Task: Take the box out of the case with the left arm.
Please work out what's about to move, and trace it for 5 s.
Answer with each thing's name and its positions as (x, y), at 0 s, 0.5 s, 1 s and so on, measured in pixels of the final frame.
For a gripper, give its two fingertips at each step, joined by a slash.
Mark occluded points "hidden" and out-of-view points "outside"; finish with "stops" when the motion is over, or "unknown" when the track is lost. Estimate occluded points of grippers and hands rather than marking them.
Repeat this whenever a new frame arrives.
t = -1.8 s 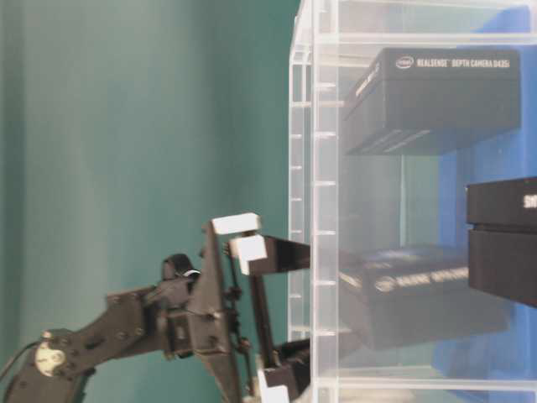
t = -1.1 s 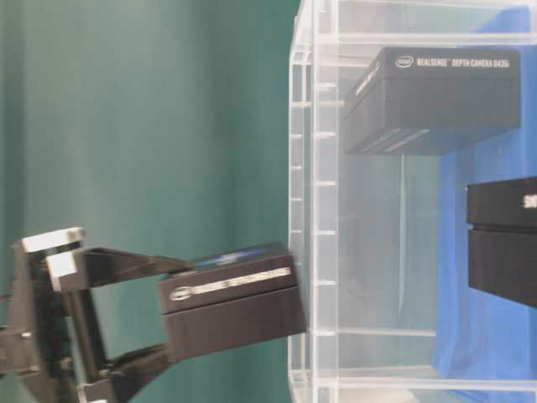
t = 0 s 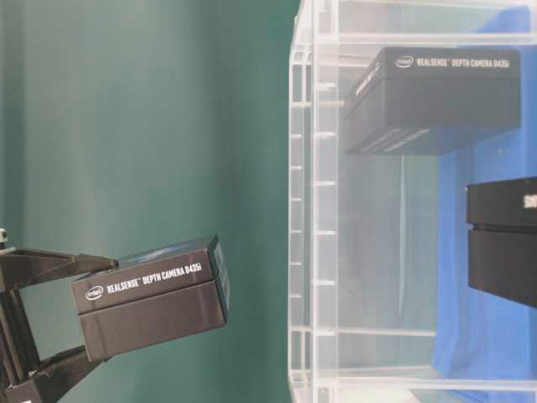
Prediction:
black RealSense camera box: (151, 297) (151, 297) (151, 297) (153, 309) (135, 370) (150, 399) hidden hidden hidden hidden hidden
robot's left gripper: (131, 332)/(110, 263) (131, 332)/(110, 263) (130, 332)/(109, 263) (132, 336)/(110, 263) outside/(83, 311) outside/(33, 399) outside outside outside outside outside

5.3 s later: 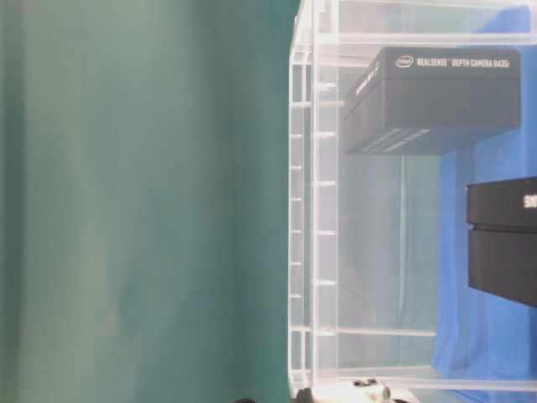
robot's left gripper: outside outside outside outside outside outside outside outside outside outside/(230, 395) (240, 344)/(218, 251)

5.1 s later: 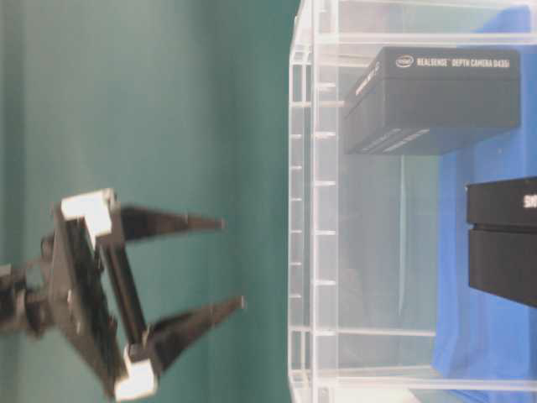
robot's left gripper: (238, 319)/(216, 227) (266, 200)/(242, 109) (286, 153)/(265, 59) (287, 155)/(266, 60) (287, 156)/(267, 61) (303, 162)/(286, 66) (350, 160)/(333, 66) (359, 160)/(341, 67) (375, 158)/(358, 65) (394, 159)/(380, 66) (400, 157)/(385, 66)

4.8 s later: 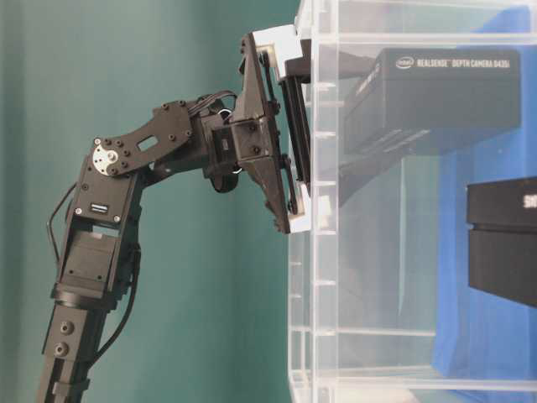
black RealSense camera box: (433, 102) (432, 105) (403, 110) (297, 116) (139, 124) (80, 133) (82, 137) (82, 137) (78, 126) (71, 106) (63, 86)
robot's left gripper: (400, 159)/(385, 66) (399, 147)/(387, 76) (398, 148)/(386, 77) (277, 158)/(259, 87) (118, 176)/(90, 105) (91, 179)/(60, 109) (90, 184)/(60, 114) (91, 185)/(61, 114) (91, 185)/(61, 115) (82, 174)/(49, 96) (60, 162)/(21, 54)

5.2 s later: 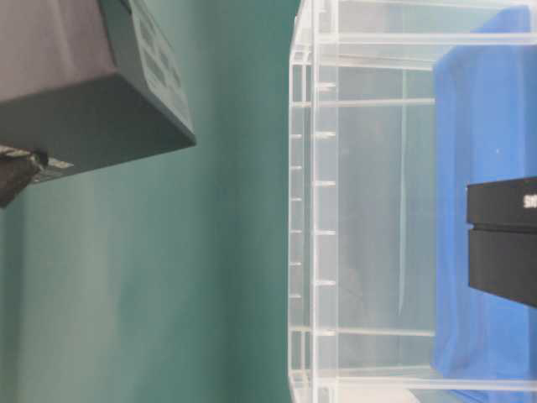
black RealSense camera box: (60, 77) (80, 60) (204, 52) (367, 50) (501, 40) (528, 24) (535, 27) (535, 35) (535, 33) (535, 40) (535, 40)
robot's left gripper: (37, 167)/outside (67, 166)/(23, 27) (154, 130)/outside (360, 129)/(325, 0) (487, 125)/outside outside outside outside (448, 137)/outside (255, 90)/outside (207, 134)/outside

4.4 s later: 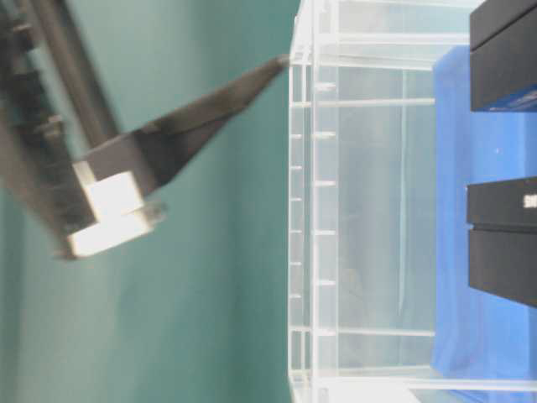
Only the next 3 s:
robot's left gripper: (288, 79)/outside (210, 123)/outside (167, 274)/(115, 129) outside/(126, 354) outside outside outside

